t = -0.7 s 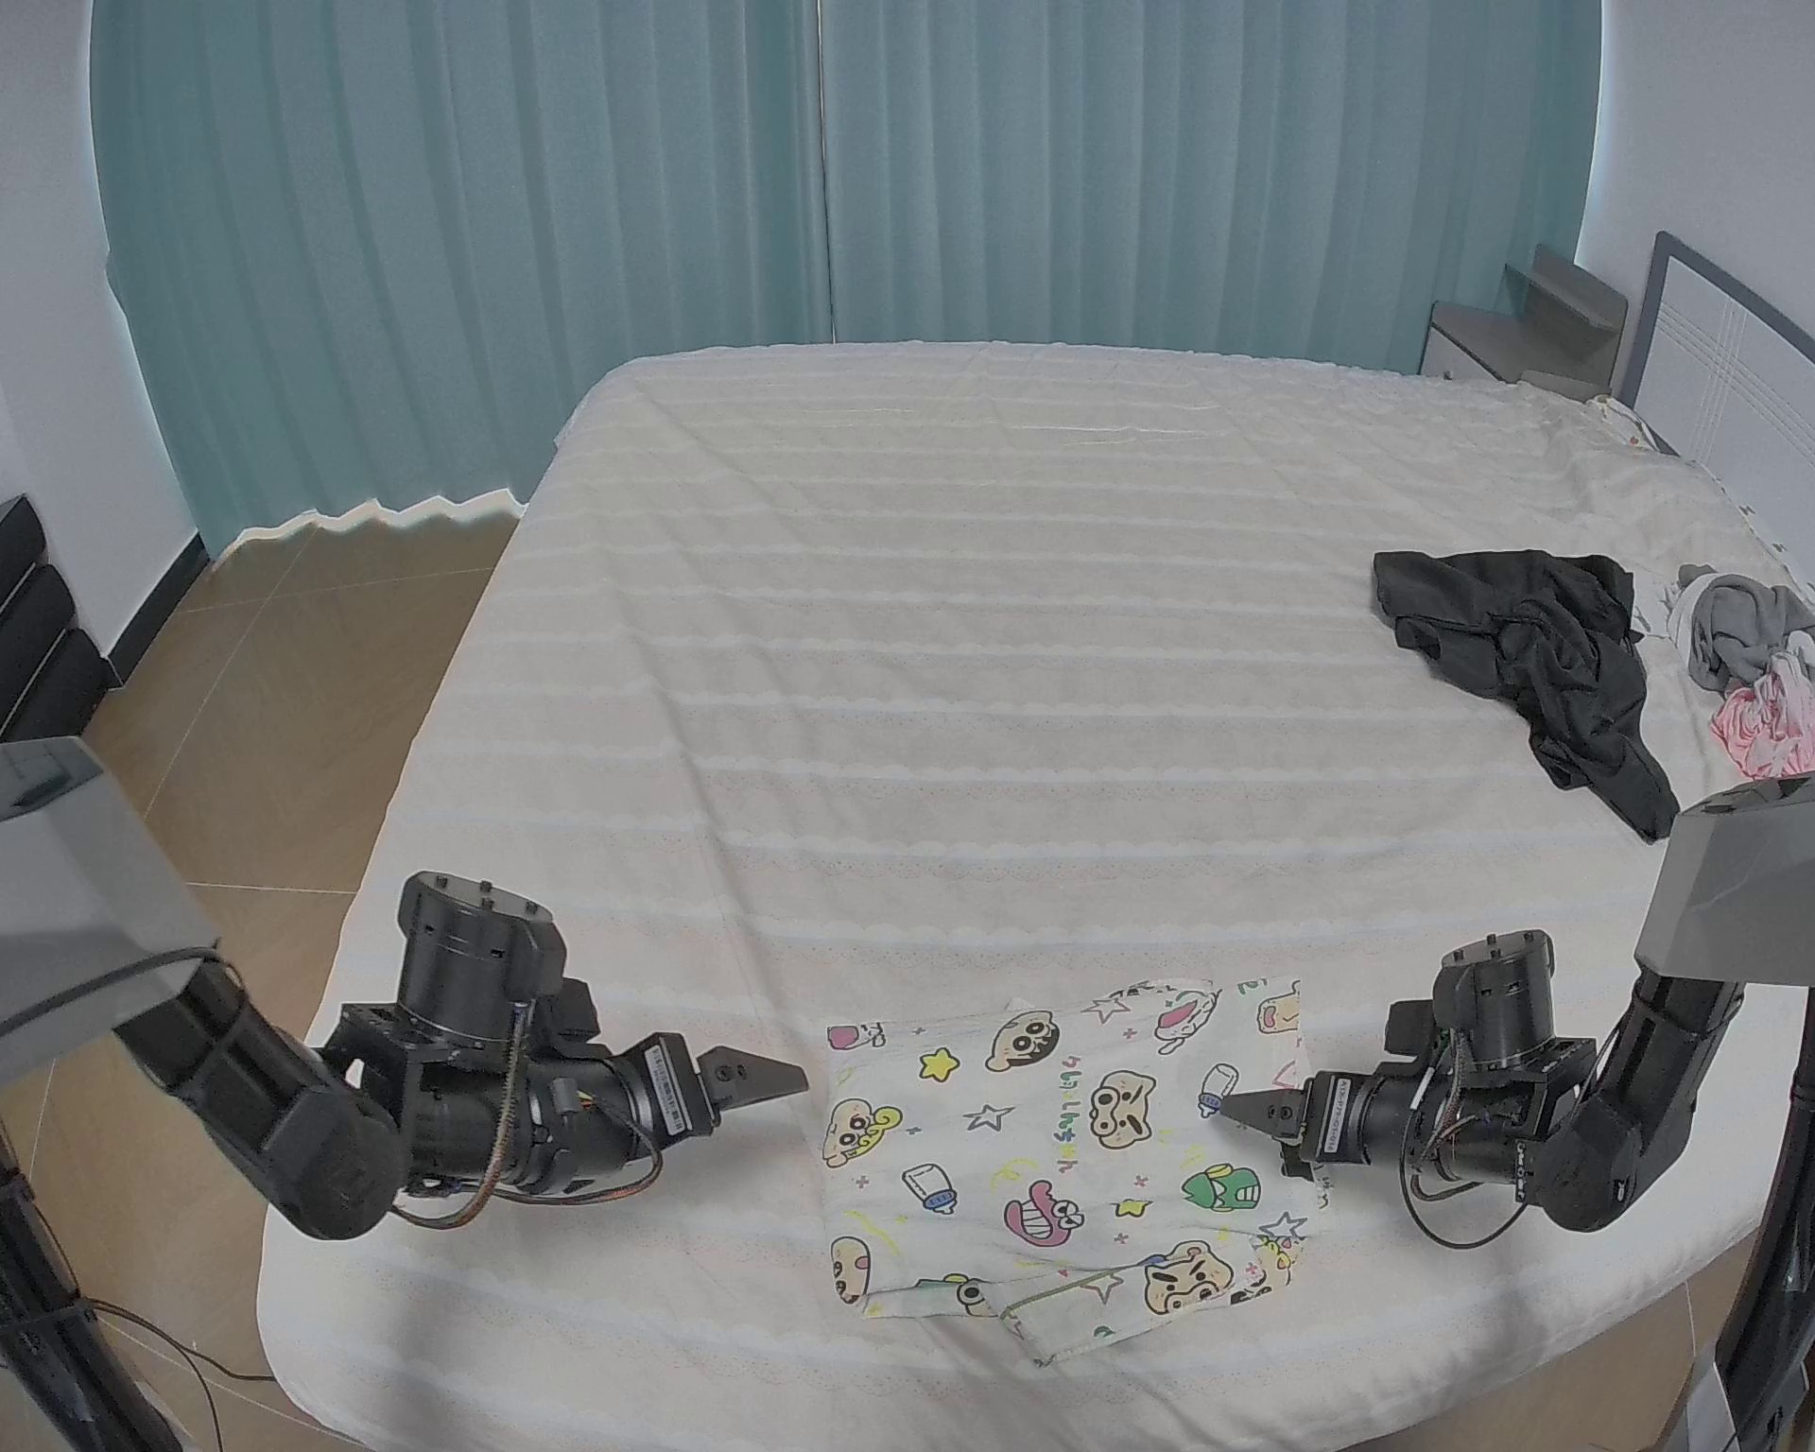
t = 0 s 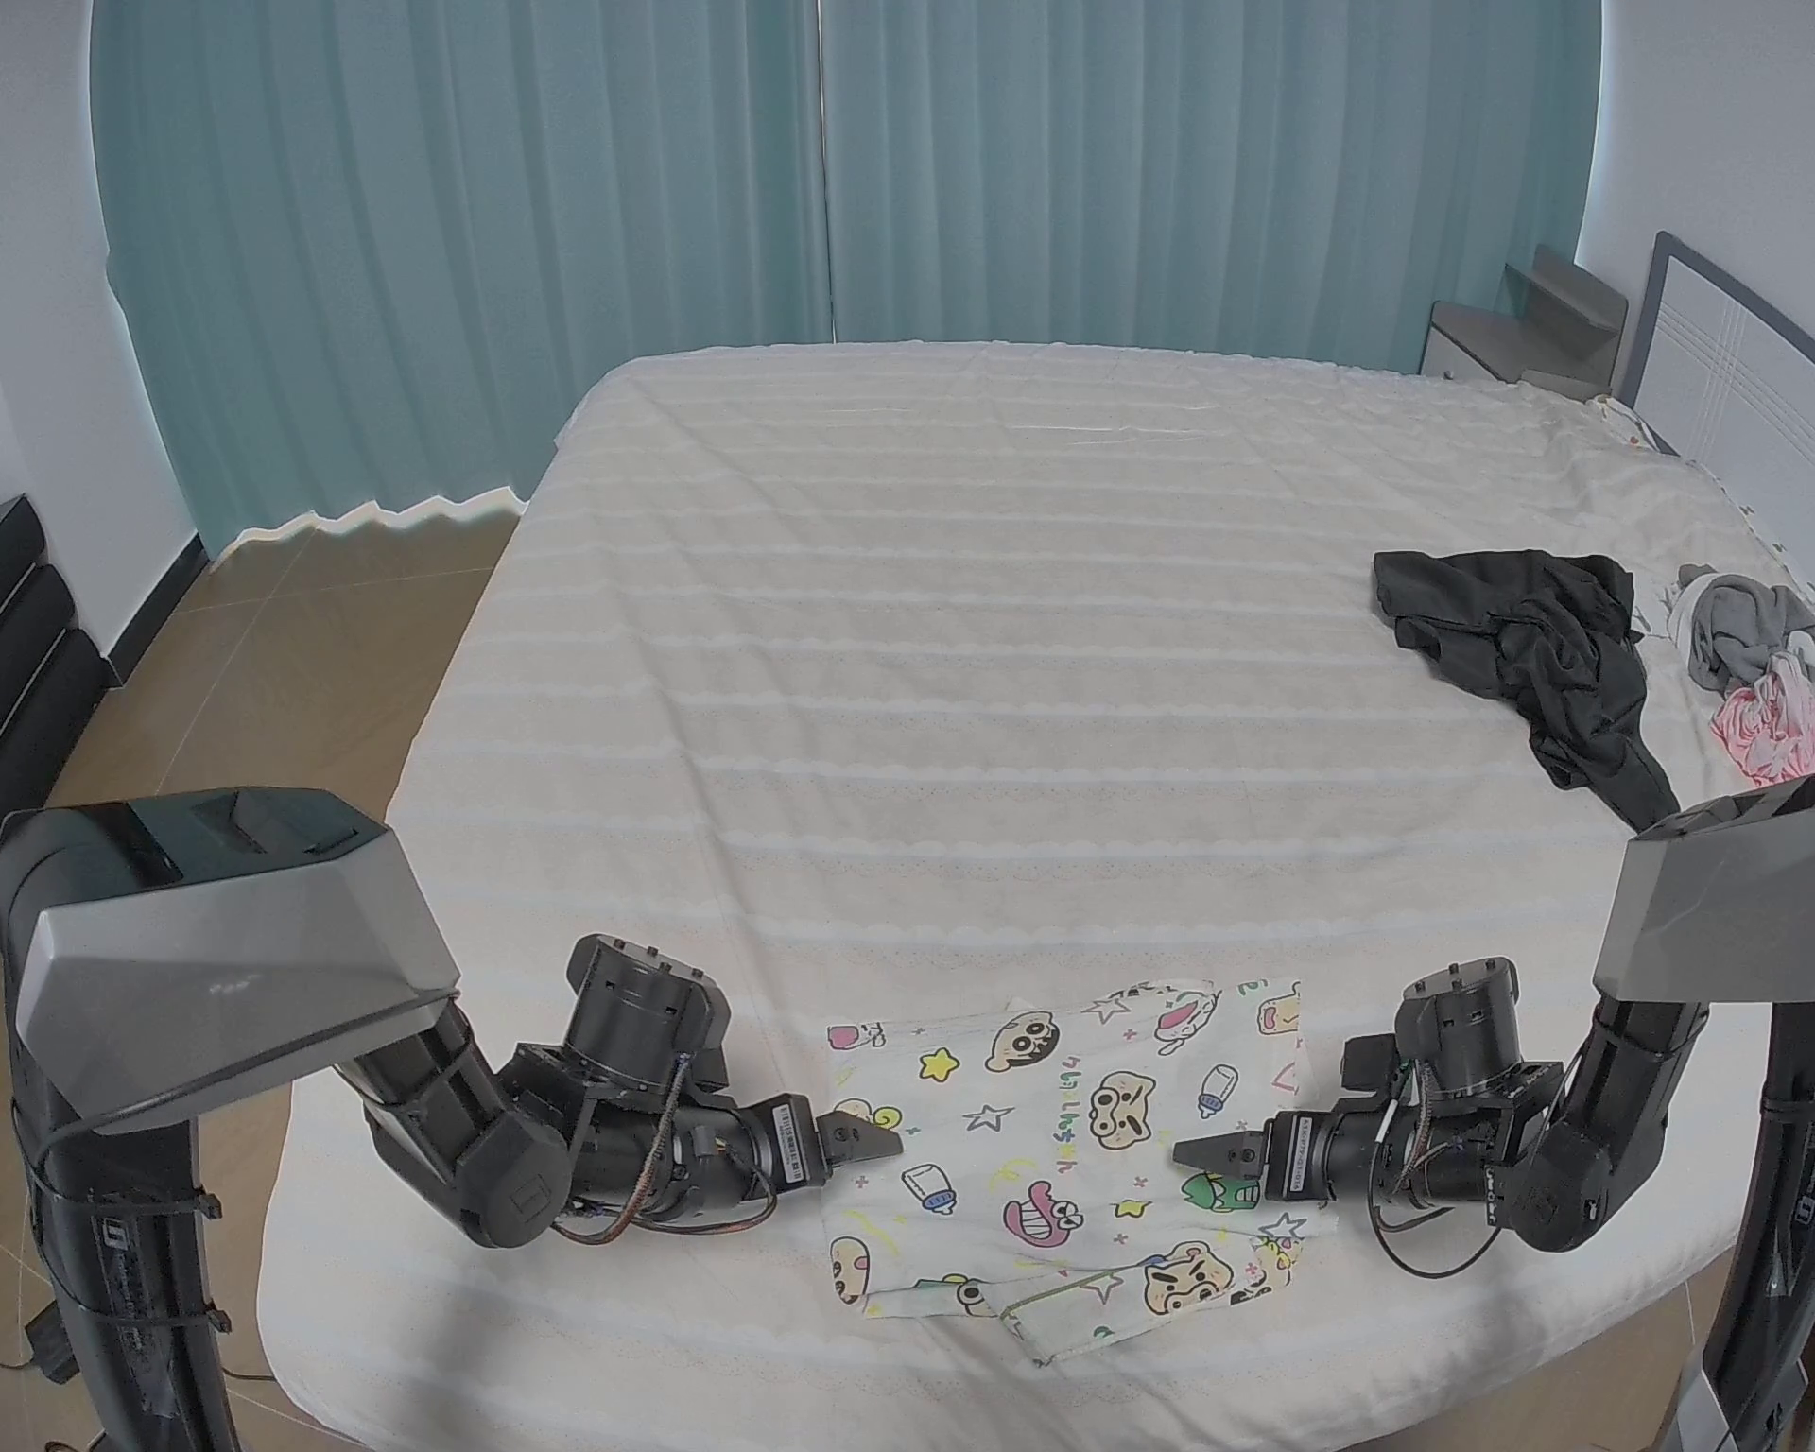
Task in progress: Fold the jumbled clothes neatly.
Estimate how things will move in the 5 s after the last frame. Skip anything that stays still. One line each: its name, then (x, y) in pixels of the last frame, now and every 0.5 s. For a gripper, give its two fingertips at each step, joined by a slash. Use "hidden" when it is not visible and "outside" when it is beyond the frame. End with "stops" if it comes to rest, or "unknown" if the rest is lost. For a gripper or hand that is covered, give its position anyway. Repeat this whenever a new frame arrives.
white cartoon-print shirt: (1066, 1157) (1066, 1157) (1065, 1158) (1062, 1160) (1043, 1164) (905, 1153) (721, 1139) (521, 1133) stops
robot's left gripper: (773, 1175)/(891, 1136) (828, 1185)/(949, 1146) (899, 1186)/(905, 1184) (893, 1187)/(900, 1186) (869, 1182)/(875, 1180) (717, 1124)/(722, 1121) (491, 1082)/(495, 1079) (319, 1136)/(322, 1132) (286, 1192)/(333, 1131) (212, 1073)/(254, 995) (242, 1008)/(251, 956)
robot's right gripper: (1177, 1135)/(1276, 1139) (1153, 1130)/(1251, 1140) (1184, 1143)/(1193, 1144) (1186, 1147)/(1196, 1147) (1183, 1092)/(1275, 1105) (1197, 1084)/(1286, 1100) (1199, 1081)/(1289, 1098) (1197, 1084)/(1287, 1100) (1198, 1075)/(1288, 1090) (1309, 943)/(1401, 967) (1581, 932)/(1673, 956)

